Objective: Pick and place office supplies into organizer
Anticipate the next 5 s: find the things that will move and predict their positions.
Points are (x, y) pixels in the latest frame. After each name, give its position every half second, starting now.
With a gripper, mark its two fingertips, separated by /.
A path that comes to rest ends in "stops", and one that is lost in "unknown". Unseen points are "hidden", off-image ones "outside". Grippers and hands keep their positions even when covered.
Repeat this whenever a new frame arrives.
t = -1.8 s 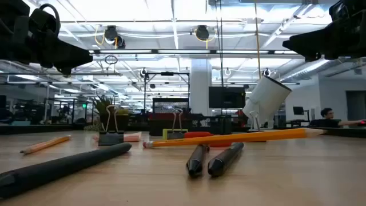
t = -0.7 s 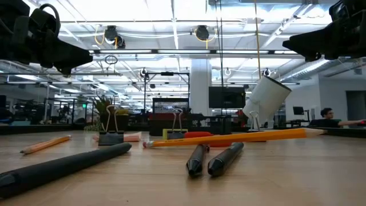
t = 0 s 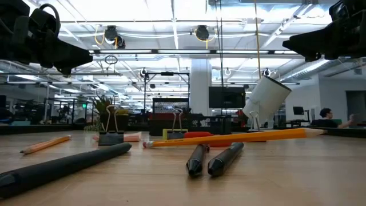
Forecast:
black binder clip: (256, 129) (256, 129) (256, 129) (256, 129) (256, 129) (256, 129) (256, 129) (256, 129) (256, 129) (256, 129) (252, 122)
robot's left gripper: (94, 60)/(89, 56) (94, 60)/(89, 55) (94, 60)/(89, 55) (94, 59)/(89, 54) (95, 56)/(91, 51) (95, 39)/(91, 31) (96, 40)/(92, 30) (96, 38)/(92, 28) (96, 40)/(92, 30) (97, 43)/(93, 33) (97, 44)/(94, 34)
robot's right gripper: (289, 44)/(284, 47) (289, 44)/(284, 48) (289, 36)/(283, 44) (286, 22)/(281, 31) (280, 39)/(280, 39) (278, 36)/(269, 42) (260, 69)/(254, 70) (262, 97)/(257, 98) (258, 116)/(253, 116) (248, 117)/(245, 117) (247, 119)/(247, 118)

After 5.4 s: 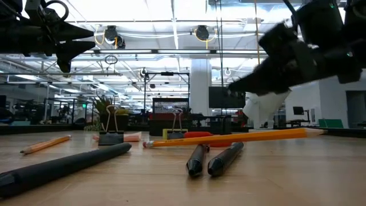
black binder clip: (235, 95) (196, 62) (180, 73) (171, 99) (173, 110) (173, 115) (173, 120) stops
black binder clip: (176, 128) (176, 128) (176, 128) (176, 128) (176, 128) (176, 128) (176, 128) (176, 128) (175, 130) (172, 139) (172, 139)
robot's left gripper: (97, 44)/(94, 34) (97, 45)/(94, 35) (97, 46)/(95, 36) (97, 47)/(95, 37) (97, 47)/(95, 38) (97, 47)/(95, 38) (97, 47)/(95, 38) (97, 49)/(95, 40) (97, 50)/(95, 41) (97, 51)/(95, 42) (97, 53)/(96, 44)
robot's right gripper: (226, 84)/(226, 84) (193, 53)/(193, 53) (178, 66)/(178, 66) (170, 92)/(171, 92) (174, 102)/(175, 102) (173, 102)/(175, 102) (173, 104)/(176, 103) (166, 95)/(169, 95) (168, 106)/(170, 105) (175, 75)/(177, 74) (153, 85)/(154, 88)

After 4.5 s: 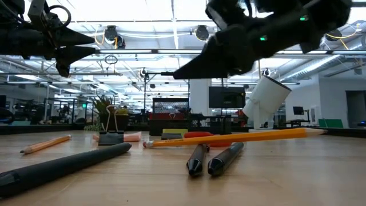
black binder clip: (112, 129) (112, 129) (112, 129) (112, 129) (112, 129) (112, 129) (112, 128) (116, 126) (144, 94) (154, 93) (158, 102)
robot's left gripper: (97, 51)/(95, 42) (97, 53)/(96, 44) (97, 53)/(96, 45) (97, 54)/(96, 45) (97, 54)/(96, 45) (97, 56)/(96, 47) stops
robot's right gripper: (175, 75)/(177, 74) (153, 85)/(154, 88) (122, 103)/(127, 102) (117, 103)/(122, 103) (116, 109)/(121, 107) (108, 115)/(114, 114) (113, 117)/(113, 117) (115, 116)/(116, 116) (142, 78)/(142, 78) (163, 88)/(164, 88) (161, 98)/(161, 98)

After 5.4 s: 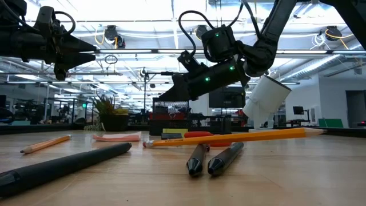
black binder clip: (161, 106) (167, 120) stops
robot's left gripper: (97, 58)/(97, 49) (97, 58)/(97, 49) (97, 61)/(97, 53) (97, 63)/(97, 55) (97, 64)/(97, 56) stops
robot's right gripper: (162, 97)/(162, 97) (159, 97)/(163, 96) (154, 86)/(158, 86) (160, 106)/(161, 103) (191, 86)/(189, 80) (210, 106)/(206, 94) (201, 89)/(199, 81) (259, 78)/(248, 92) (280, 81)/(268, 105) (271, 85)/(261, 114) (281, 101)/(270, 124)

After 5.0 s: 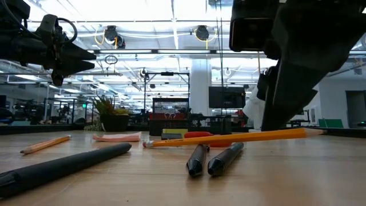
yellow pencil with eraser: (234, 138) (234, 138) (234, 138) (234, 138) (222, 138) (218, 138) (218, 138) (218, 138) (213, 138) (198, 137) (179, 121)
robot's right gripper: (281, 101)/(270, 124) (296, 129)/(290, 142) (266, 91)/(266, 101) (261, 86)/(262, 96) (283, 120)/(280, 122) (219, 99)/(215, 102) (176, 112)/(178, 112) (179, 132)/(180, 127) (180, 149)/(181, 143) (174, 144)/(174, 143) (157, 125)/(157, 125)

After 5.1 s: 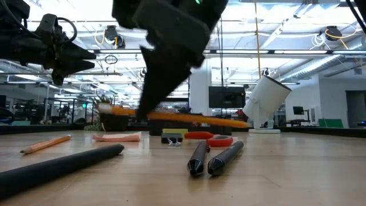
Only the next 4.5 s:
yellow pencil with eraser: (174, 117) (147, 37) (147, 40) (175, 35) (177, 56) (174, 77) (175, 83) (171, 93) (164, 107) (164, 107)
robot's right gripper: (147, 112)/(148, 112) (128, 29)/(128, 29) (128, 36)/(129, 36) (173, 31)/(174, 31) (173, 42)/(173, 42) (172, 61)/(172, 61) (172, 71)/(173, 71) (171, 71)/(173, 72) (163, 69)/(166, 69) (150, 73)/(154, 72)

